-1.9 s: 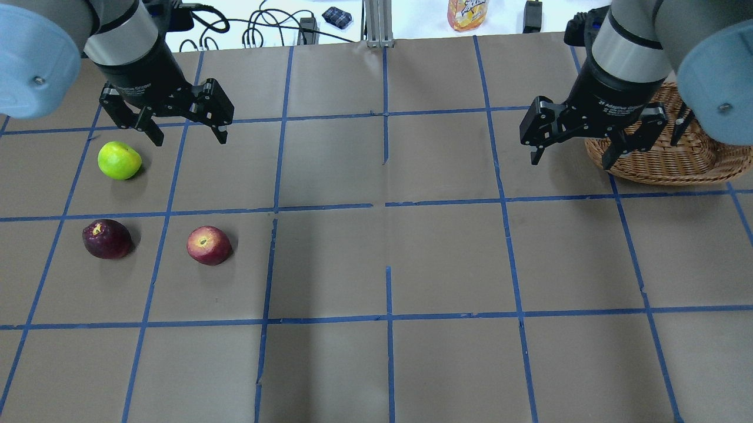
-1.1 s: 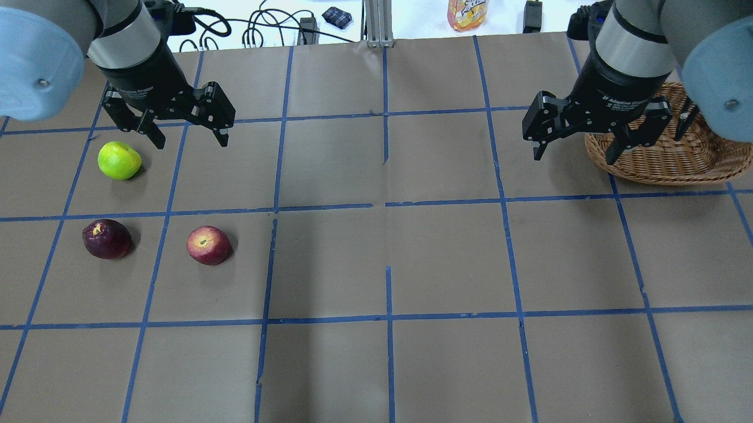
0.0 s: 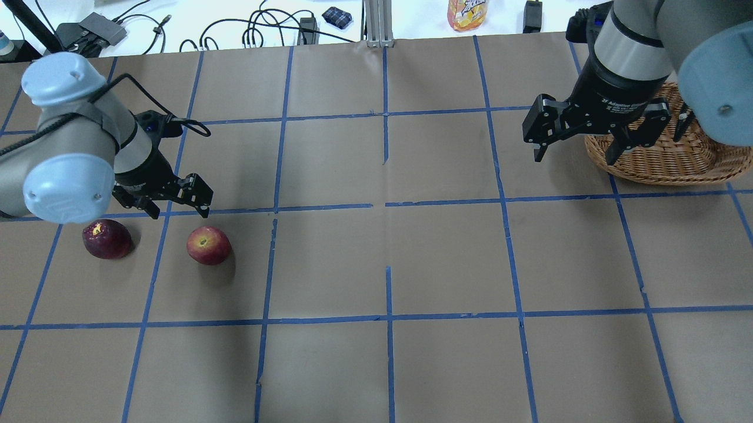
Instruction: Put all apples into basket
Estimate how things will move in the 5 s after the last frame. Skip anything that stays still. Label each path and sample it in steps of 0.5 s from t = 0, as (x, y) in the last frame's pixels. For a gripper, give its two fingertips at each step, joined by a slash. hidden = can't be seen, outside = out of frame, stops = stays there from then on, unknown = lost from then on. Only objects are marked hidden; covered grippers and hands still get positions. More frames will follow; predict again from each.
red apple: (208, 246) (208, 246) (209, 246) (211, 244) (225, 218) (319, 198) (361, 197) (376, 204) (391, 210) stops
robot's left gripper: (160, 215)/(206, 213) (179, 236)/(221, 234) (193, 242)/(232, 239) (196, 242)/(233, 240) (206, 220)/(240, 219) (307, 188)/(341, 183) (370, 206)/(404, 200) (368, 201)/(408, 193) (295, 173)/(340, 166) (148, 178)/(192, 176) (83, 205)/(122, 205)
robot's right gripper: (539, 157)/(605, 160) (539, 159)/(604, 162) (539, 161)/(604, 164) (538, 163)/(604, 166) (539, 163)/(604, 166) (539, 164)/(604, 167) (538, 167)/(603, 170) (538, 166)/(603, 169) (527, 153)/(588, 158) (457, 155)/(509, 164) (390, 180)/(435, 184)

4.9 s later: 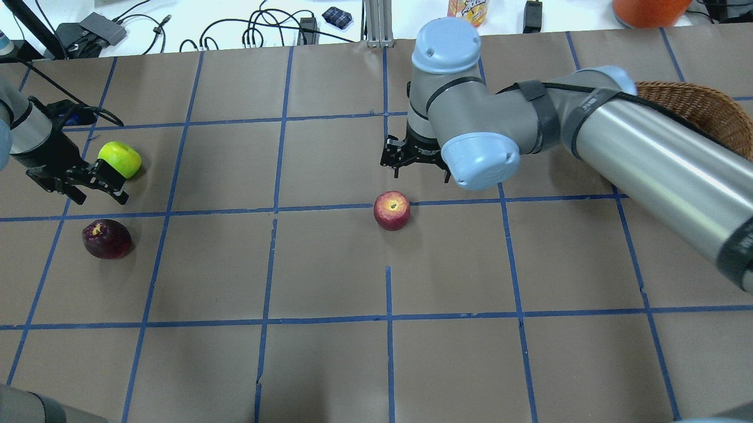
red apple: (392, 210) (392, 210) (392, 210) (393, 210) (409, 185) (518, 126) (618, 109) (664, 117) (667, 130) (661, 137) (661, 136)
dark purple apple: (107, 239) (107, 239) (107, 239) (107, 239) (104, 241) (124, 214) (212, 186) (313, 182) (374, 193) (393, 196) (394, 193)
robot's left gripper: (88, 201)/(127, 200) (75, 214)/(113, 216) (77, 226)/(115, 228) (88, 232)/(123, 234) (88, 242)/(120, 243) (96, 221)/(127, 223) (192, 180)/(225, 183) (308, 176)/(343, 173) (363, 195)/(398, 189) (372, 197)/(412, 190) (305, 165)/(347, 156)
robot's right gripper: (402, 173)/(448, 178) (375, 193)/(417, 196) (374, 203)/(415, 205) (376, 209)/(415, 212) (388, 185)/(424, 189) (492, 118)/(533, 122) (600, 104)/(643, 104) (649, 116)/(688, 114) (646, 132)/(682, 130) (642, 137)/(678, 135) (644, 119)/(689, 117)

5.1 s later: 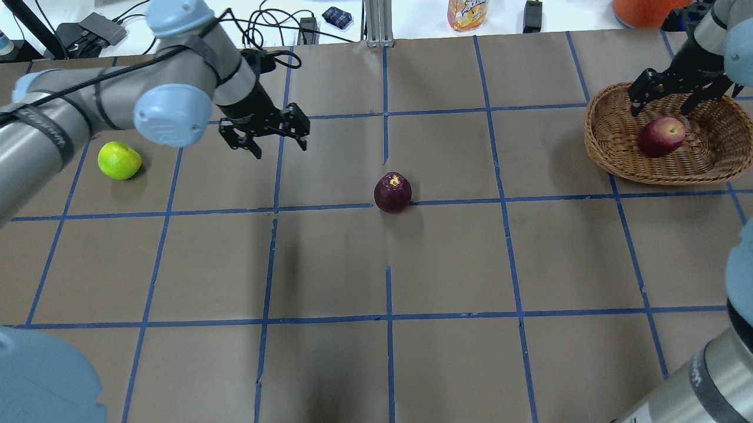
dark purple apple: (393, 193) (393, 193) (393, 193) (393, 193) (393, 193) (391, 193) (446, 170) (523, 138) (600, 106) (691, 110) (732, 121)
green apple: (119, 160) (119, 160) (119, 160) (119, 160) (121, 161) (122, 156) (175, 155) (250, 155) (324, 156) (373, 173) (399, 185)
robot's left gripper: (265, 156)/(307, 148) (141, 149)/(180, 154) (92, 149)/(124, 164) (91, 150)/(119, 166) (109, 154)/(135, 168) (116, 151)/(140, 164) (140, 147)/(166, 156) (205, 156)/(239, 157) (302, 154)/(340, 151) (367, 171)/(405, 165) (378, 180)/(417, 174)
robot's right gripper: (635, 112)/(682, 111) (521, 106)/(569, 116) (408, 135)/(448, 153) (369, 162)/(405, 182) (372, 173)/(408, 192) (375, 184)/(408, 202) (379, 178)/(408, 194) (443, 129)/(476, 145) (576, 99)/(616, 108) (695, 102)/(741, 101) (721, 117)/outside

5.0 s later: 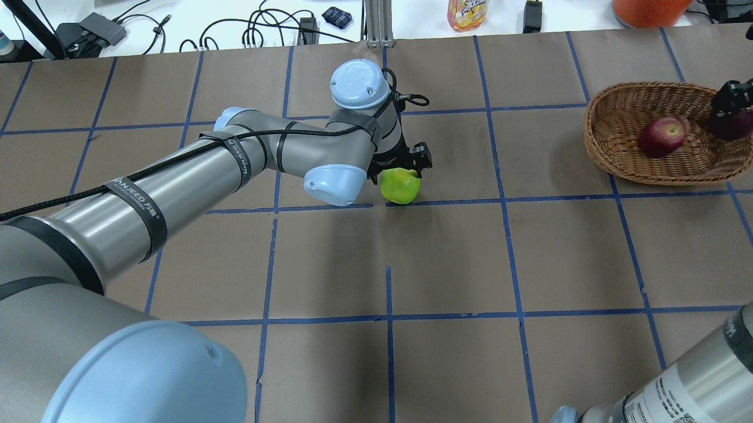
dark purple apple: (732, 121) (723, 127) (714, 130) (708, 132) stops
robot's left gripper: (378, 180)/(417, 174) (353, 158)/(397, 150) (278, 137)/(329, 133) (185, 139)/(243, 135) (156, 146)/(218, 142) (161, 140)/(221, 137) (154, 138)/(215, 136) (150, 138)/(212, 137) stops
robot's right gripper: (721, 118)/outside (710, 125)/(749, 123) (701, 126)/(739, 125) (702, 119)/(749, 118) (686, 96)/(739, 99) (531, 93)/(581, 104) (419, 126)/(463, 140) (378, 154)/(419, 165) (369, 171)/(408, 182) stops

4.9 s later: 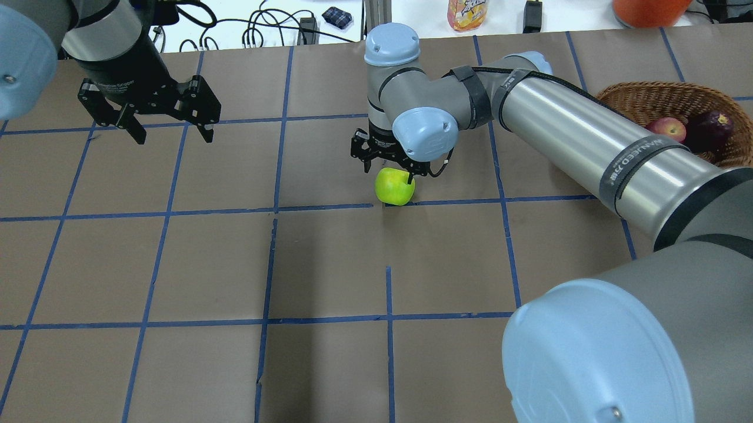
green apple: (394, 186) (396, 188) (400, 191) (401, 180) (478, 143) (559, 104) (651, 105) (652, 111) (644, 121) (622, 122) (617, 122)
robot's right gripper: (371, 171)/(410, 182) (375, 178)/(414, 189) (382, 192)/(421, 201) (384, 180)/(421, 189) (406, 144)/(446, 153) (537, 106)/(585, 107) (635, 107)/(684, 104) (631, 112)/(676, 109) (624, 124)/(667, 121) (628, 126)/(675, 123) (657, 113)/(714, 111)

